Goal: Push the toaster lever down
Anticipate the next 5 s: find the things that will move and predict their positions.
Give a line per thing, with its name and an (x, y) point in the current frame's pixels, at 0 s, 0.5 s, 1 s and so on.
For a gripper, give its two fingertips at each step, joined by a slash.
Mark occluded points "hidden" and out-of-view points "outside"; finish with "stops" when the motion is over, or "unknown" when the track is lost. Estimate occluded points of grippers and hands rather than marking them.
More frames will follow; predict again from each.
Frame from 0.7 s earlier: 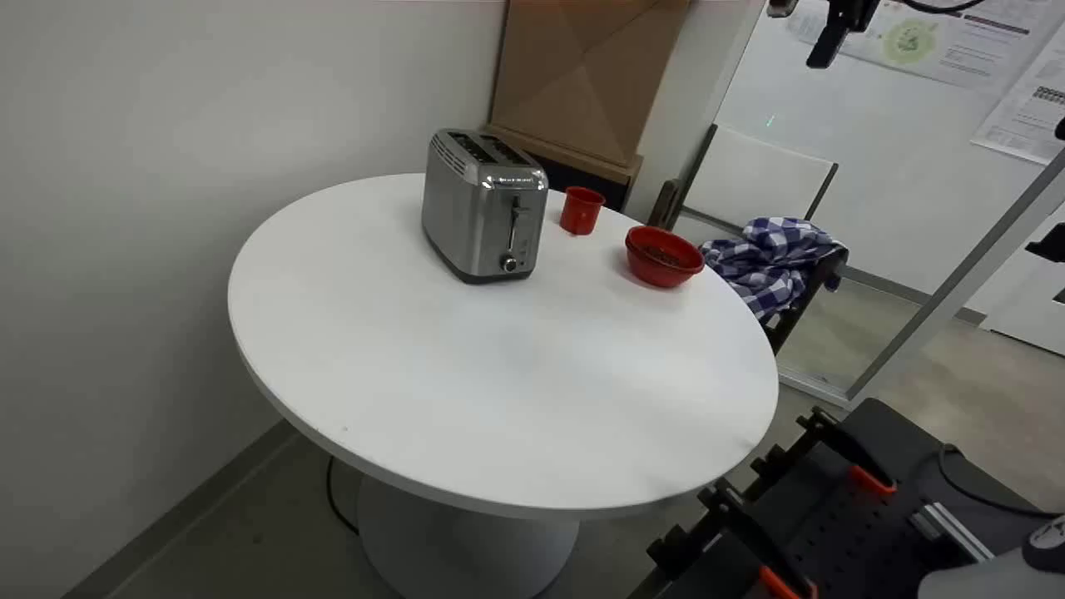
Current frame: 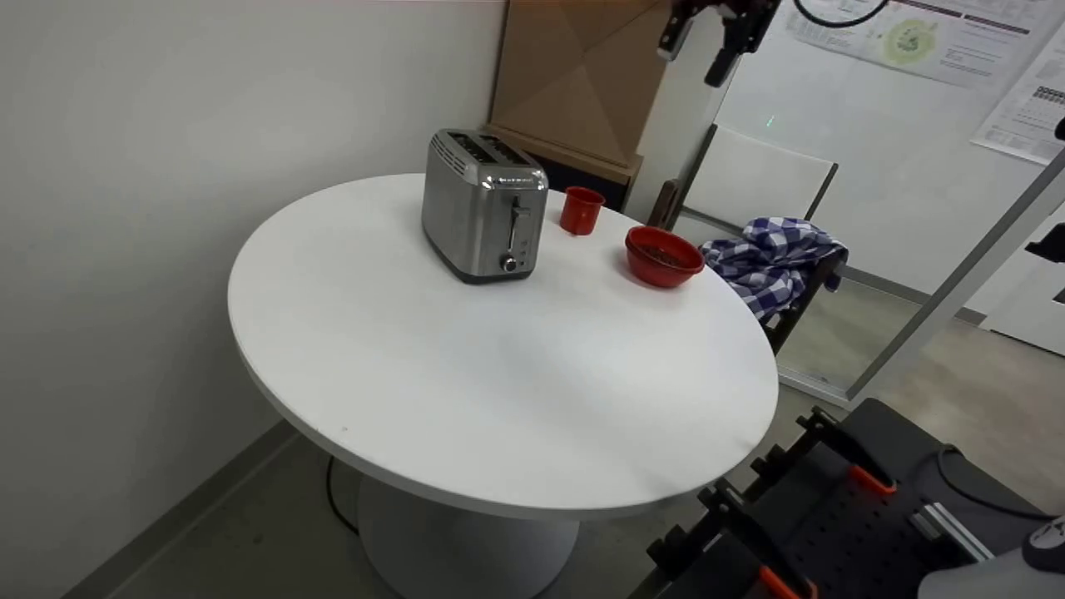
toaster lever: (521, 210) (521, 210) (521, 210) (521, 210) (521, 210) (518, 224) (516, 238) (514, 249) stops
gripper: (708, 86)/(664, 64) (580, 106)/(551, 106) (547, 143)/(546, 143) (529, 179)/(528, 179) (525, 202)/(524, 202) (517, 219)/(517, 219) (516, 241)/(515, 241) (516, 244)/(516, 244) (523, 234)/(497, 233) (567, 176)/(516, 172) (626, 138)/(581, 136)

